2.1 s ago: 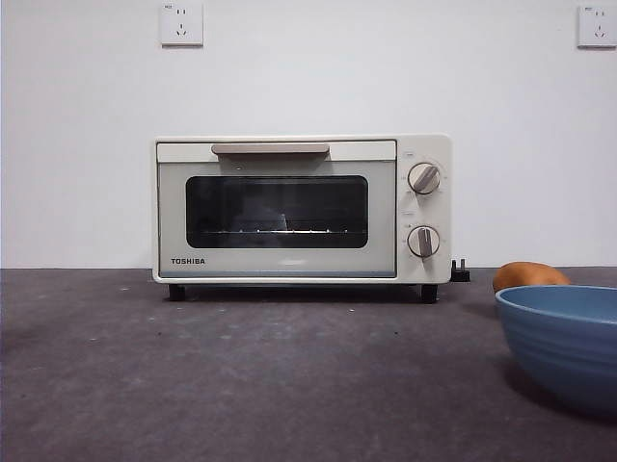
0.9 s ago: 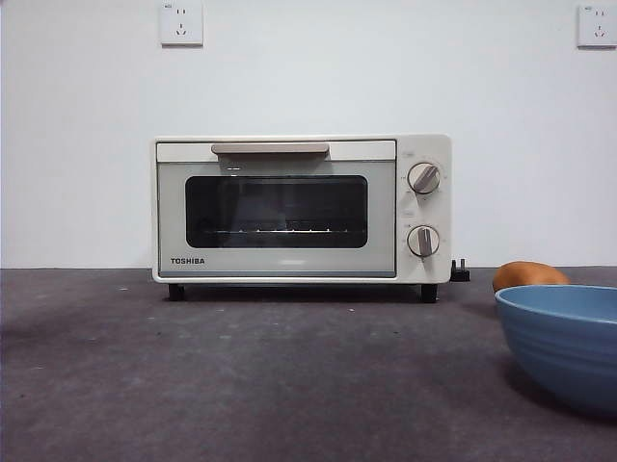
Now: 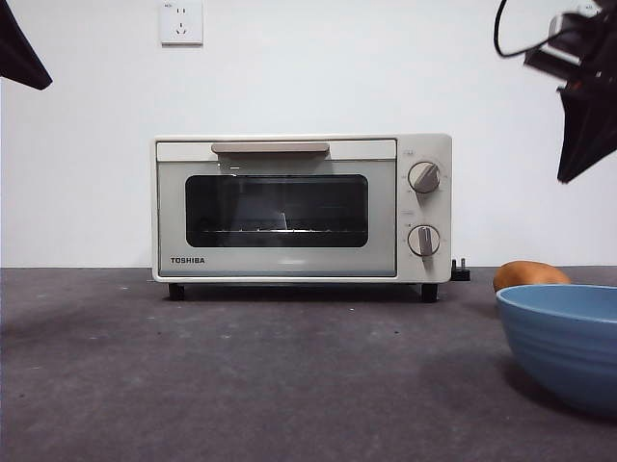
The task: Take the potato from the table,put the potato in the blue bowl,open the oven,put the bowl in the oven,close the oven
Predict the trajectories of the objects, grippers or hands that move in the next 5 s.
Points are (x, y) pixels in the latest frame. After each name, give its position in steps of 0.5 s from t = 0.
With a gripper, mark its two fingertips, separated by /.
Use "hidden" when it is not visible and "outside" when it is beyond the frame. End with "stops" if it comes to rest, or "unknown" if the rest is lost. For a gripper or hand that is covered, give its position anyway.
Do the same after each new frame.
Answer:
brown potato: (532, 284) (532, 284) (532, 284) (532, 284) (555, 230) (593, 89) (609, 96) (605, 192) (588, 243) (587, 288) (588, 319)
right gripper: (562, 182)/(615, 197) (502, 215)/(572, 231) (494, 267)/(572, 277) (500, 286)/(565, 287) (520, 231)/(591, 224) (578, 77)/(612, 74) (611, 76)/(615, 78) (602, 173)/(615, 178) (553, 234)/(615, 239) (549, 275)/(615, 276) (541, 238)/(610, 246)

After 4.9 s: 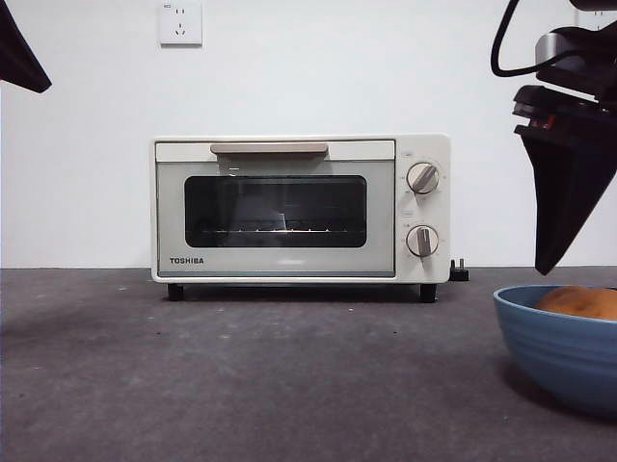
oven door with glass window: (277, 209) (277, 209) (277, 209) (277, 209) (277, 209) (276, 209) (271, 213) (265, 226) (261, 255) (258, 284) (258, 285)
left gripper: (42, 92)/(51, 86) (40, 97)/(49, 90) (140, 73)/(147, 67) (219, 104)/(223, 99) (243, 137)/(248, 133) (243, 145)/(249, 141) (247, 161)/(254, 157) (240, 198)/(247, 194) (226, 239)/(234, 236) (218, 220)/(226, 217) (185, 37)/(194, 33)
right gripper: (543, 274)/(615, 279) (538, 149)/(594, 167) outside outside outside outside outside outside outside outside outside

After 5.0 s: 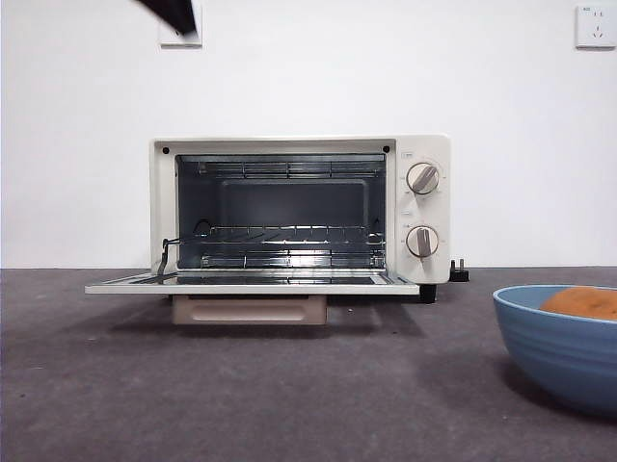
brown potato: (588, 319) (588, 319) (588, 319) (597, 320) hidden hidden (308, 189) (325, 195) hidden hidden hidden
blue bowl: (575, 346) (575, 346) (575, 347) (578, 348) (537, 169) (369, 138) (308, 187) (321, 203) (313, 204) (295, 211) (289, 212)
right gripper: outside outside (615, 290)/(615, 304) (615, 323)/(615, 332) (610, 157)/(615, 164) (430, 135)/(436, 143) (356, 184)/(360, 191) (366, 201)/(369, 207) (357, 200)/(361, 206) (338, 193)/(346, 199) (333, 191)/(351, 198)

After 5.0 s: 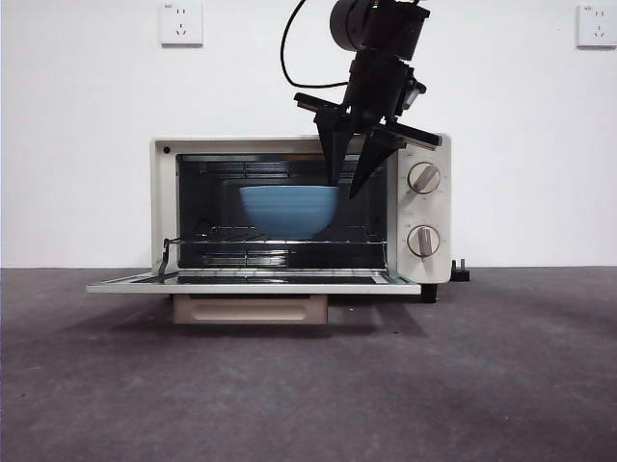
blue bowl: (289, 212) (300, 212) (279, 212) (279, 212) (279, 212) (279, 212) (279, 212) (279, 211) (281, 205) (283, 199) (285, 199)
oven door with glass window: (258, 285) (258, 285) (258, 285) (258, 285) (258, 285) (258, 285) (258, 285) (259, 284) (262, 264) (268, 233) (274, 208)
left gripper: outside outside outside outside outside (74, 163)/(83, 157) (61, 312)/(69, 307) (79, 324)/(87, 318) (110, 305)/(116, 300) (146, 235)/(149, 231) (170, 148)/(172, 145)
right gripper: (333, 191)/(351, 198) (346, 189)/(366, 198) (317, 184)/(336, 190) outside outside outside outside outside outside outside outside

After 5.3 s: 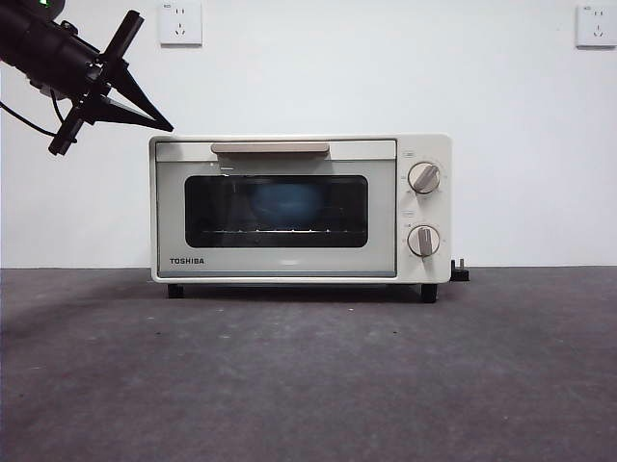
left gripper: (171, 132)/(174, 128) (165, 117)/(167, 114) outside outside outside outside outside outside outside outside outside

